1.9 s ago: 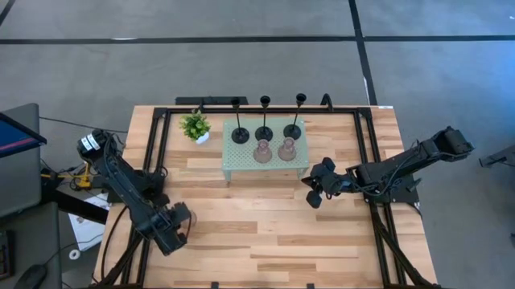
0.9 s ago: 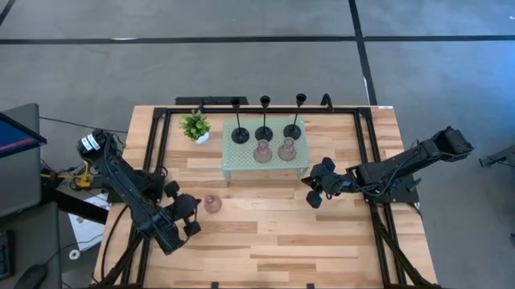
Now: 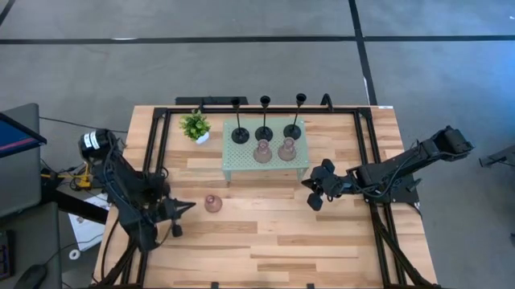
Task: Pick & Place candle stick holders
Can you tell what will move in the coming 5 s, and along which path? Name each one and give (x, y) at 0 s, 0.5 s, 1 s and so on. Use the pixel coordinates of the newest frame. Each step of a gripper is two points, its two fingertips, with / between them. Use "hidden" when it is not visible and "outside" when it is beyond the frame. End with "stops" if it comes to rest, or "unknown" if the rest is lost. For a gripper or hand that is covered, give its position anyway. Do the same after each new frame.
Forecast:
pink glass candle holder: (212, 203) (212, 203) (212, 203) (212, 203) (212, 203) (213, 202) (214, 200) (213, 201) (211, 203) (210, 206) (223, 193)
robot's left gripper: (196, 205)/(196, 205) (197, 205)/(197, 205) (200, 199)/(201, 204) (202, 193)/(207, 205) (205, 197)/(209, 212) (208, 192)/(214, 206) (210, 188)/(217, 200) (216, 189)/(222, 201) (218, 192)/(221, 197) (219, 204)/(220, 210) (229, 210)/(229, 217)

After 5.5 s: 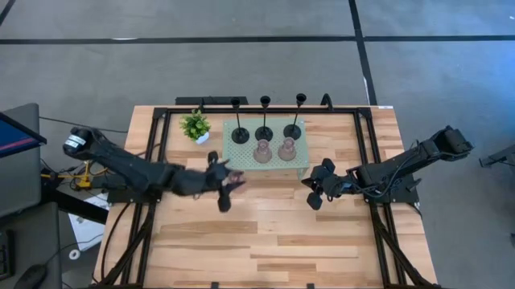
pink glass candle holder: (236, 181) (237, 172) (239, 162) (241, 153) stops
robot's left gripper: (243, 174)/(245, 181) (242, 146)/(246, 152) (244, 143)/(248, 149) (244, 143)/(249, 150) (243, 141)/(250, 150) (242, 141)/(249, 151) (234, 134)/(238, 146) (233, 158)/(233, 164) (232, 174)/(232, 174) (229, 182)/(229, 183) (233, 183)/(233, 184)
robot's right gripper: (302, 182)/(302, 182) (302, 182)/(302, 182) (302, 182)/(302, 182) (302, 182)/(302, 182) (302, 182)/(302, 182) (302, 182)/(302, 182) (302, 182)/(302, 182) (302, 183)/(302, 183) (298, 184)/(298, 184) (296, 191)/(296, 191) (291, 183)/(291, 183)

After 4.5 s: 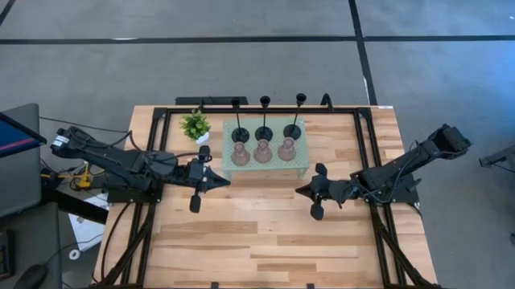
robot's left gripper: (229, 182)/(229, 183) (233, 183)/(233, 184) (248, 174)/(248, 174) (261, 168)/(261, 168) (246, 147)/(246, 147) (259, 141)/(259, 141) (262, 134)/(262, 134) (261, 140)/(261, 140) (282, 136)/(282, 136) (264, 137)/(264, 137) (264, 143)/(264, 143)
robot's right gripper: (296, 191)/(296, 191) (291, 183)/(291, 183) (289, 169)/(289, 169) stops

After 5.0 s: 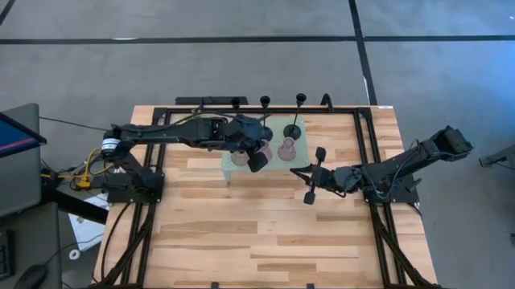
robot's left gripper: (264, 143)/(264, 143) (266, 145)/(266, 146) (268, 144)/(268, 144) (269, 143)/(269, 144) (266, 141)/(266, 141) (277, 142)/(277, 143) (282, 141)/(282, 141) (275, 137)/(275, 137) (264, 137)/(264, 137) (262, 147)/(262, 147) (256, 152)/(256, 152)
robot's right gripper: (290, 170)/(290, 170) (290, 170)/(290, 170) (290, 170)/(290, 170) (290, 170)/(290, 170) (291, 169)/(291, 169) (301, 156)/(301, 156) (307, 156)/(307, 156) (294, 164)/(294, 164) (276, 154)/(276, 154) (285, 143)/(285, 143) (289, 139)/(289, 139)

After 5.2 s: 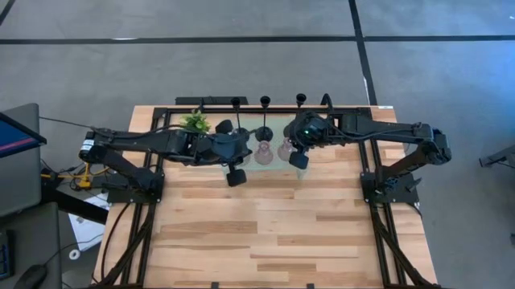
robot's left gripper: (251, 152)/(251, 152) (249, 150)/(249, 150) (249, 149)/(250, 149) (248, 146)/(248, 146) (222, 166)/(222, 166) (212, 178)/(212, 178) (214, 183)/(214, 183) (202, 177)/(202, 177) (192, 173)/(192, 173) (198, 185)/(198, 185) (201, 190)/(201, 190)
robot's right gripper: (288, 141)/(288, 141) (293, 144)/(293, 144) (290, 141)/(290, 141) (294, 140)/(294, 140) (310, 151)/(310, 151) (319, 159)/(319, 159) (323, 167)/(323, 167) (330, 167)/(330, 167) (340, 164)/(340, 163) (333, 169)/(333, 169) (325, 180)/(325, 180)

